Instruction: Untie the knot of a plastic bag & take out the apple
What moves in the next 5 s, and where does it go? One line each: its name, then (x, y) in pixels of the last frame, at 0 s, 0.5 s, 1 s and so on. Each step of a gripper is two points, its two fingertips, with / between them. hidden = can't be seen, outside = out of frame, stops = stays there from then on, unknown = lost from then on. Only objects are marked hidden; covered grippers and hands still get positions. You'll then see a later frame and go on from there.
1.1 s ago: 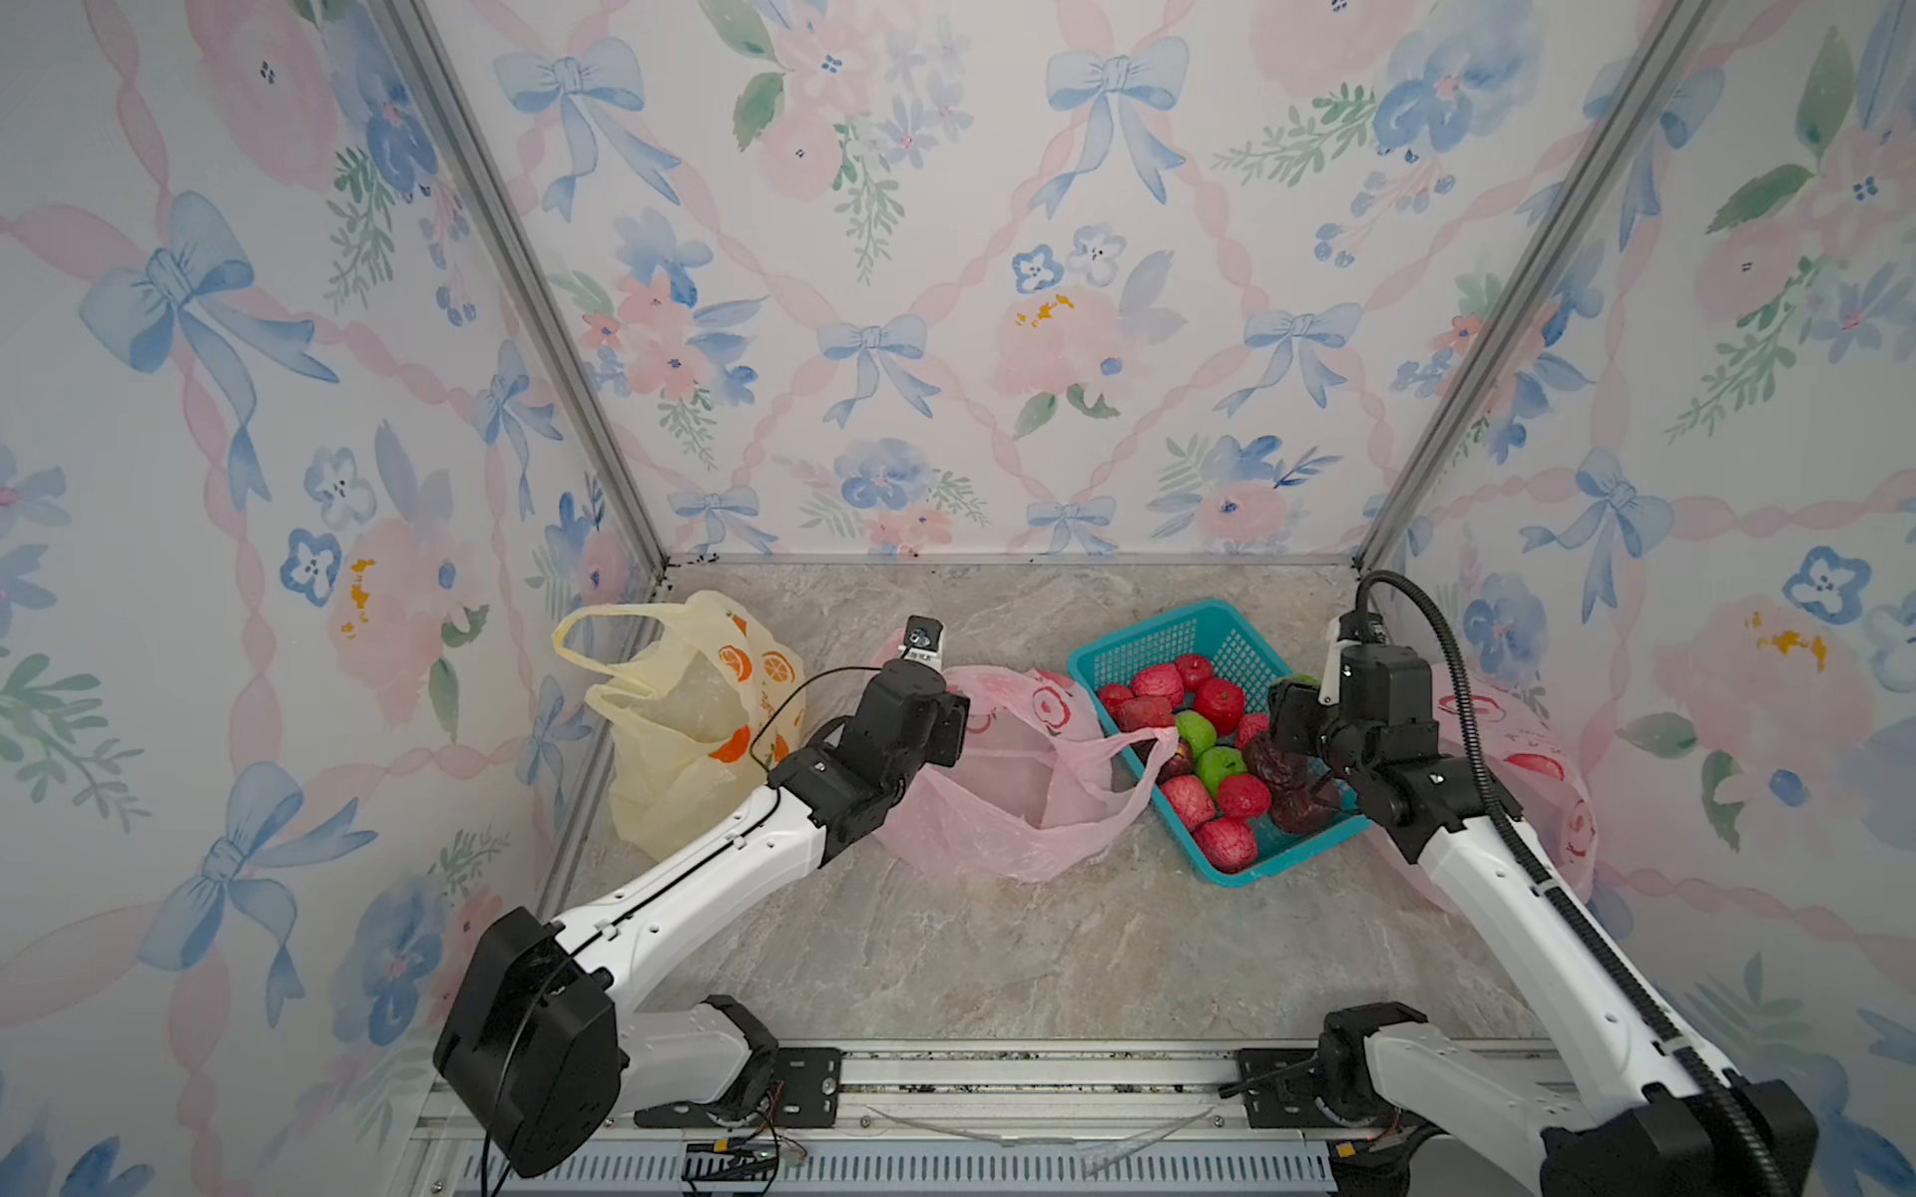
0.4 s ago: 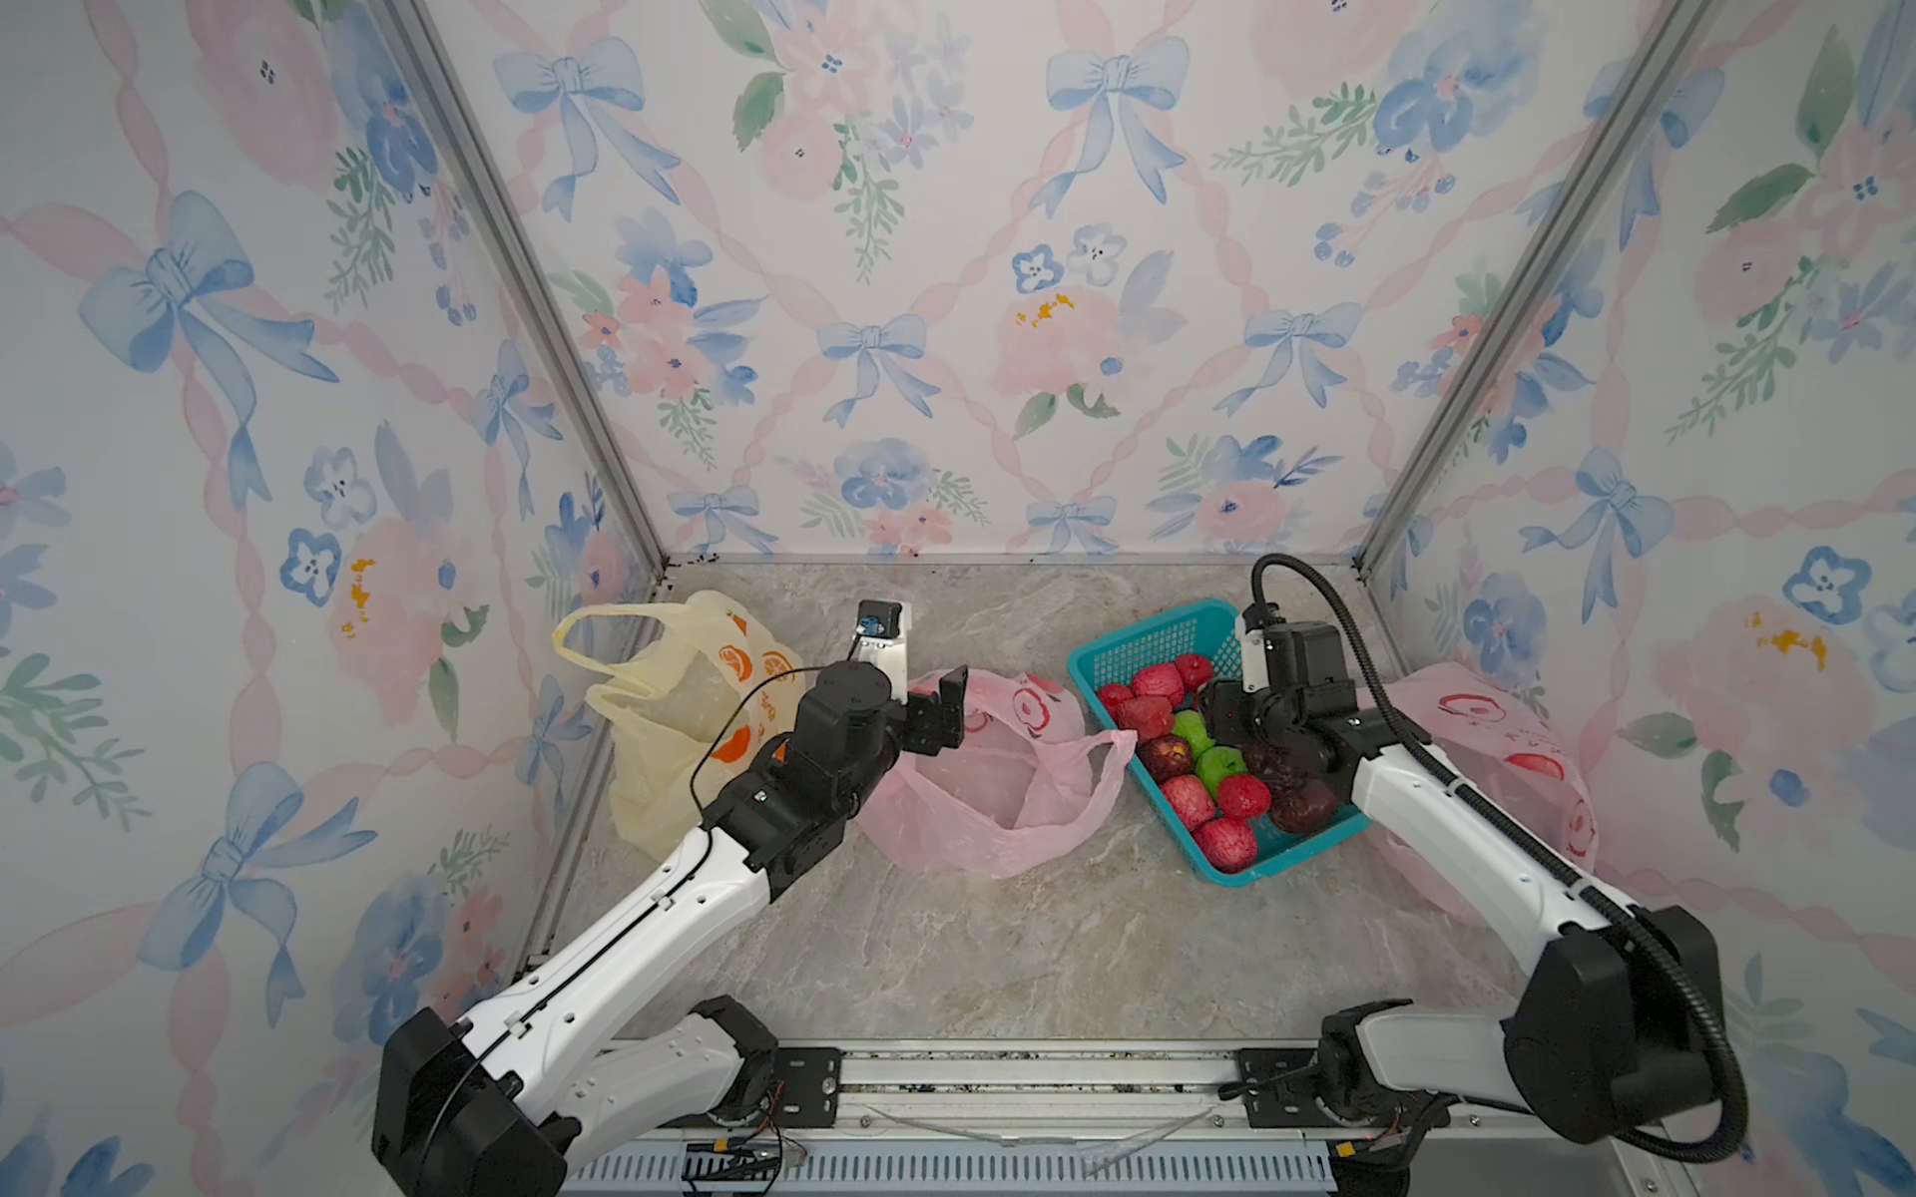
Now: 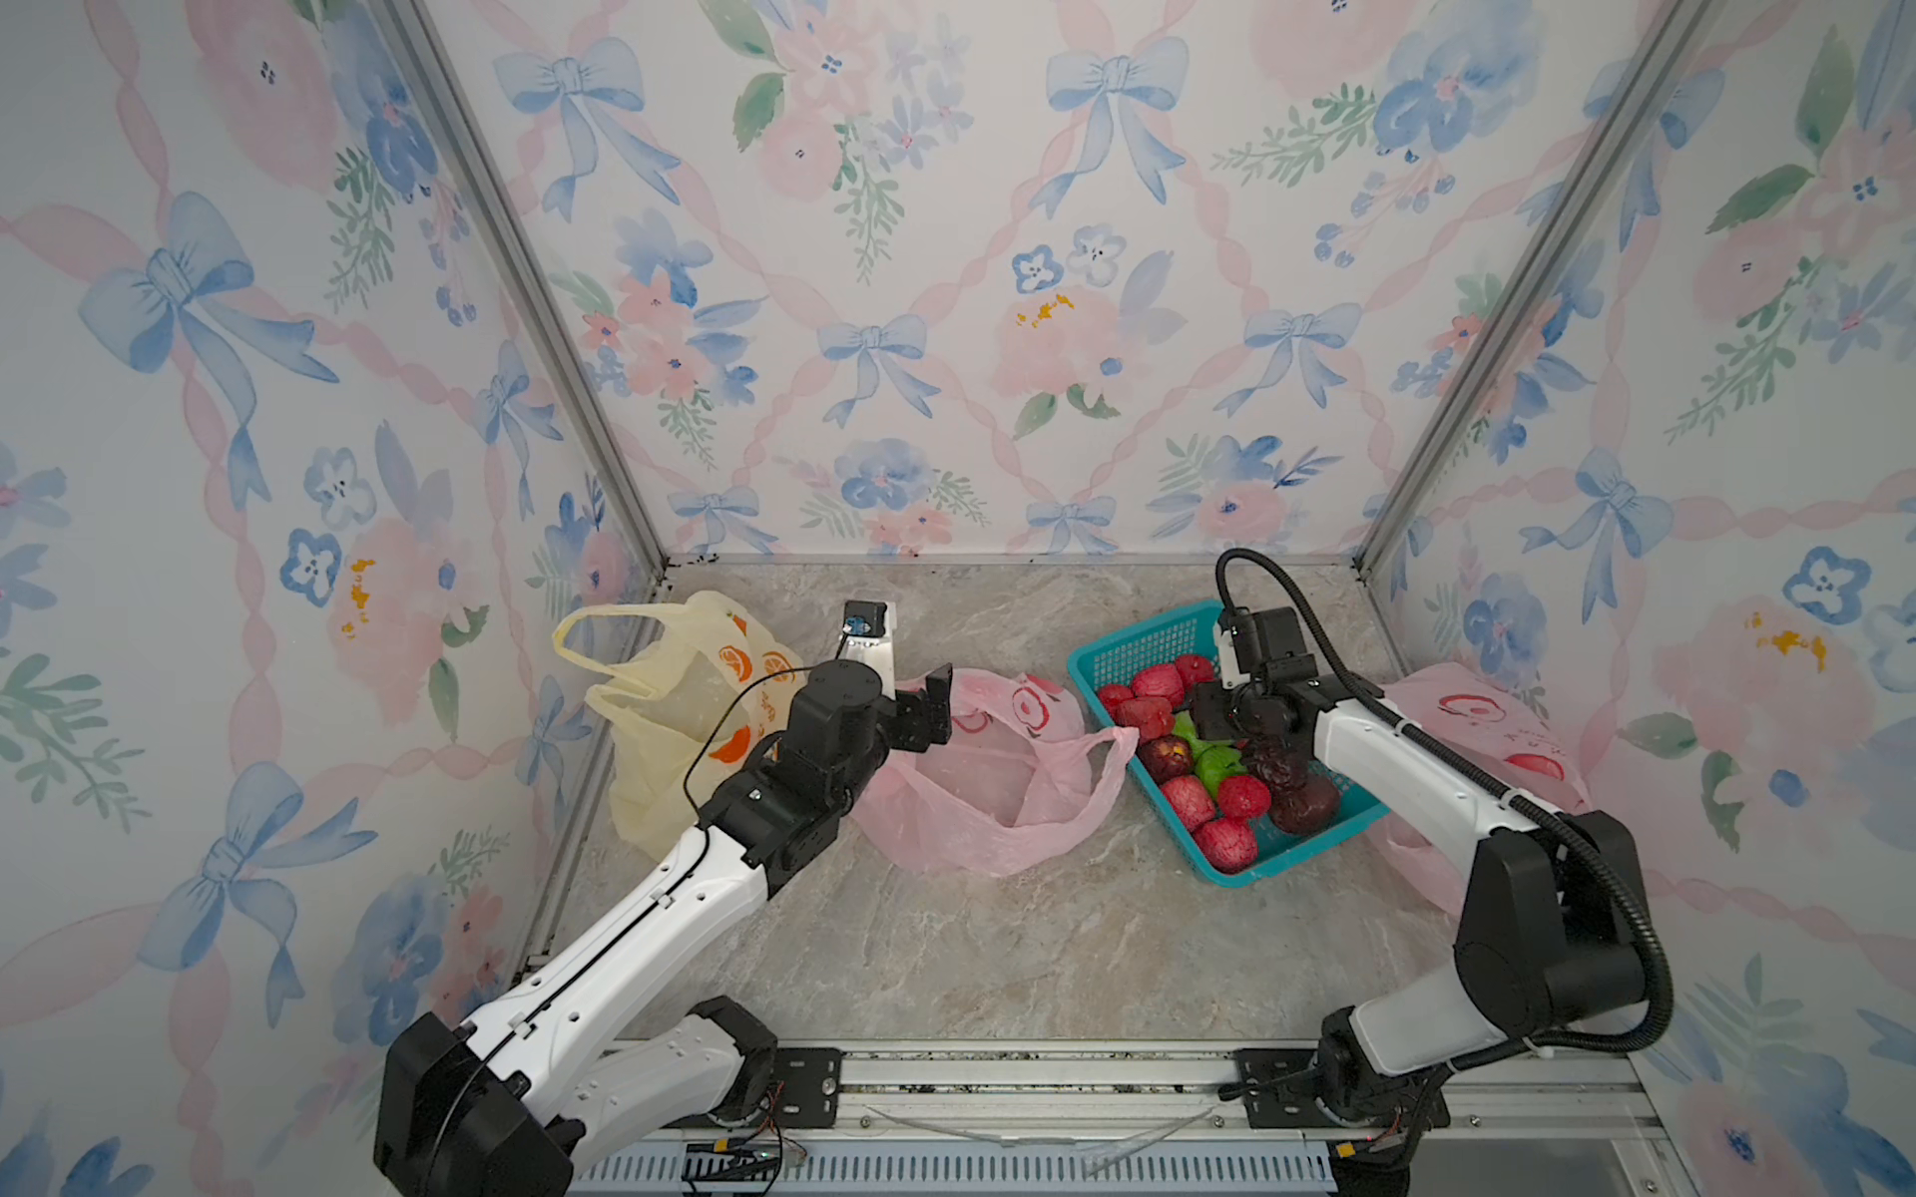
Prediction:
pink plastic bag: (991, 775) (988, 772) (985, 772) (985, 772) (931, 799) (877, 817) (862, 814) (857, 810) stops
teal basket of fruit: (1227, 742) (1227, 742) (1227, 742) (1225, 742) (1149, 755) (1097, 763) stops
yellow bag with orange print: (686, 715) (686, 715) (686, 715) (686, 715) (671, 719) (644, 719) (632, 716) stops
left gripper: (949, 670)/(943, 724) (913, 688)/(910, 739) (907, 685)/(904, 736) (903, 690)/(900, 738) (883, 697)/(886, 745) (832, 715)/(777, 745) (810, 725)/(715, 741) (817, 728)/(723, 739) stops
right gripper: (1203, 733)/(1194, 700) (1212, 742)/(1197, 709) (1207, 715)/(1203, 682) (1243, 707)/(1248, 674) (1191, 707)/(1194, 678) (1184, 725)/(1184, 688) (1216, 744)/(1215, 700) (1227, 757)/(1225, 713) stops

